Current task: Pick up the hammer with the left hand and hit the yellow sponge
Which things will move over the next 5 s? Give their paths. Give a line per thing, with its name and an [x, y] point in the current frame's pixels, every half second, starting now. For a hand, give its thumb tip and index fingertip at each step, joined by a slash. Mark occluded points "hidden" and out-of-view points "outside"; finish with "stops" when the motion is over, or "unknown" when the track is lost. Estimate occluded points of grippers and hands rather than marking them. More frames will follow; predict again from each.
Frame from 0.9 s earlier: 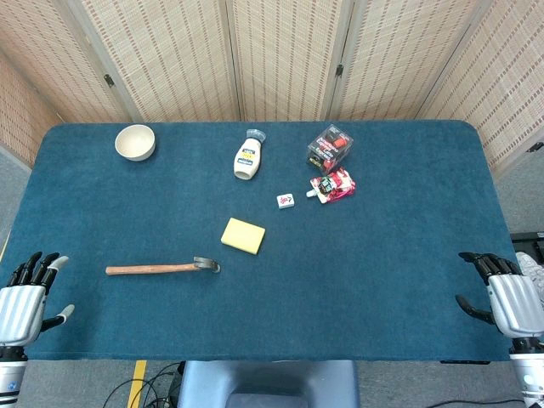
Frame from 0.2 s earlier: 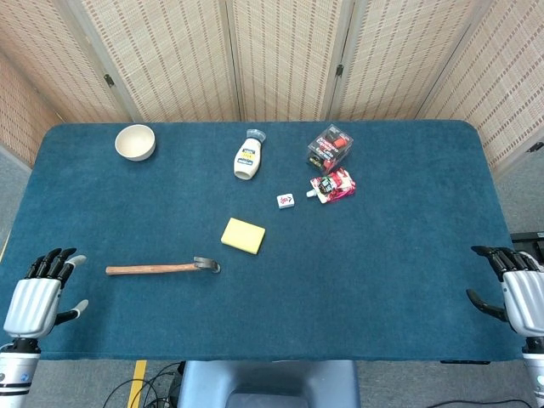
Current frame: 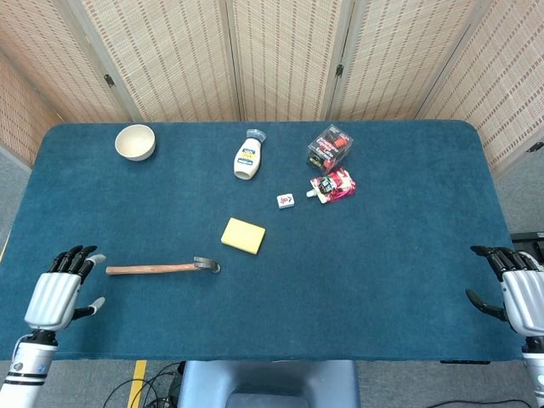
wooden-handled hammer: [166, 268] [166, 268] [166, 268] [166, 268] [166, 268] [166, 268] [166, 268] [165, 267] [162, 257] [174, 243] [192, 240]
left robot hand: [103, 299]/[104, 257] [130, 288]/[134, 248] [150, 283]/[156, 245] [164, 282]/[169, 248] [174, 280]/[180, 254] [179, 277]/[186, 258] [180, 275]/[186, 259] [179, 271]/[183, 259] [182, 261]/[186, 249] [191, 246]/[197, 234] [208, 245]/[214, 235]
right robot hand: [467, 290]/[471, 247] [471, 292]/[475, 248] [472, 293]/[476, 250] [473, 294]/[478, 251] [476, 295]/[481, 253] [477, 296]/[482, 253] [477, 296]/[483, 254] [478, 297]/[484, 254] [478, 298]/[484, 255] stops

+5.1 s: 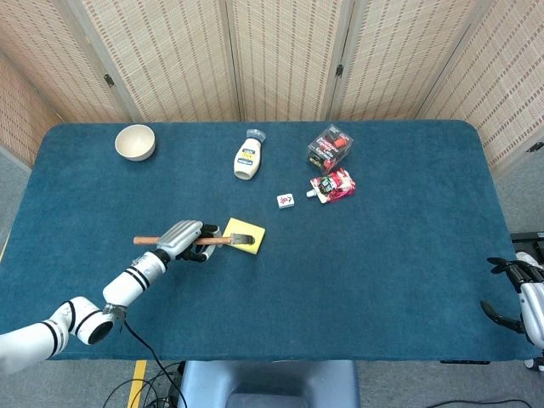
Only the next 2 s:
wooden-handled hammer: [196, 241] [184, 235] [185, 239] [173, 242] [167, 253]
left robot hand: [212, 246]/[219, 236] [202, 240]/[207, 232] [201, 242]/[206, 237] [190, 244]/[195, 239] [184, 257]/[189, 252]

